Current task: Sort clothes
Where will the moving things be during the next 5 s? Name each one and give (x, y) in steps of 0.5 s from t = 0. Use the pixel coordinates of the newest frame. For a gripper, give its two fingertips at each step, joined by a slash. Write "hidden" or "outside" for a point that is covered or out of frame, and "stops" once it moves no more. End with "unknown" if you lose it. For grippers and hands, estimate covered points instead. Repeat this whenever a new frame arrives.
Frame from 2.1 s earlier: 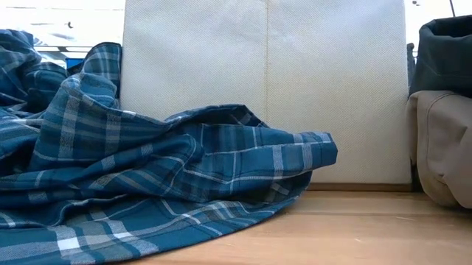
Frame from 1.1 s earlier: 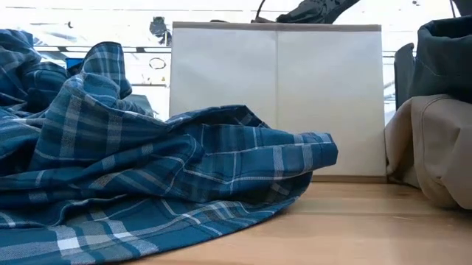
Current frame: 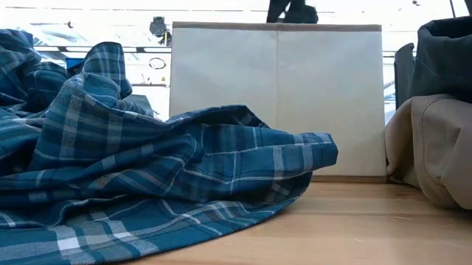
teal green garment: (122, 132) (122, 132) (122, 132) (122, 132) (122, 133) (127, 128) (110, 88) (75, 68) (65, 68) (68, 72) (70, 74)
left gripper: outside outside (124, 52)/(131, 42) (111, 105)/(131, 96) (117, 123)/(136, 117) (132, 103)/(137, 101) outside outside outside outside outside

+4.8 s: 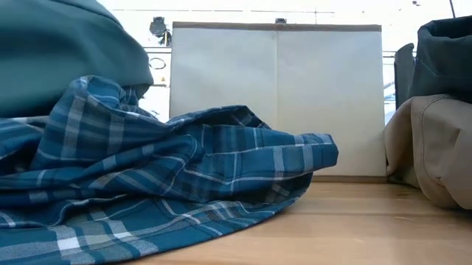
teal green garment: (70, 74) (70, 74) (70, 74) (70, 74) (70, 74) (70, 74) (76, 70) (81, 65) (81, 62) (85, 60) (91, 60)
left gripper: outside (96, 66)/(118, 63) (94, 84)/(120, 80) (97, 109)/(127, 105) (106, 131)/(134, 127) (117, 140)/(132, 138) outside outside outside outside outside

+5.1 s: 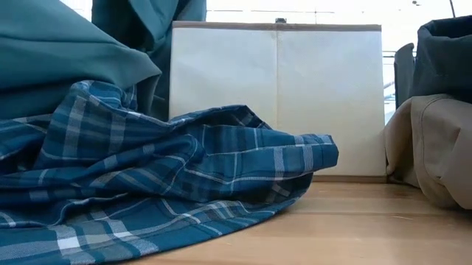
teal green garment: (91, 60) (94, 60) (93, 60) (92, 60) (98, 59) (102, 59) stops

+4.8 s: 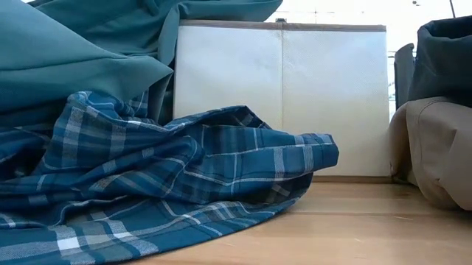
beige fabric storage box: (282, 102) (282, 102) (282, 102) (283, 102) (290, 102) stops
teal green garment: (102, 59) (102, 59) (102, 59) (103, 58) (103, 59) (112, 57) (123, 56) (125, 56) (125, 57) (123, 59) (121, 61)

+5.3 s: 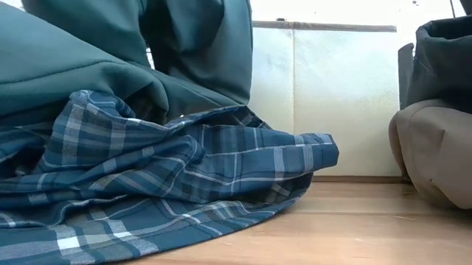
teal green garment: (119, 62) (108, 65) (106, 61) (112, 60) (113, 60) (117, 60) (117, 62) (105, 54) (154, 75) (203, 95) (235, 110)

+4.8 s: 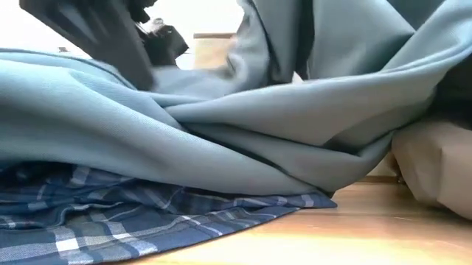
beige fabric storage box: (293, 107) (293, 107) (293, 107) (293, 107) (293, 107) (293, 107) (288, 106) (282, 106) (278, 105) stops
teal green garment: (232, 107) (240, 114) (218, 96) (238, 67) (259, 39) (280, 11) (278, 20) (276, 29) (272, 39) (264, 50) (264, 59)
left gripper: (150, 93)/(179, 79) (146, 181)/(190, 151) (188, 26)/(199, 21) outside outside outside outside outside (214, 46)/(239, 35) outside outside

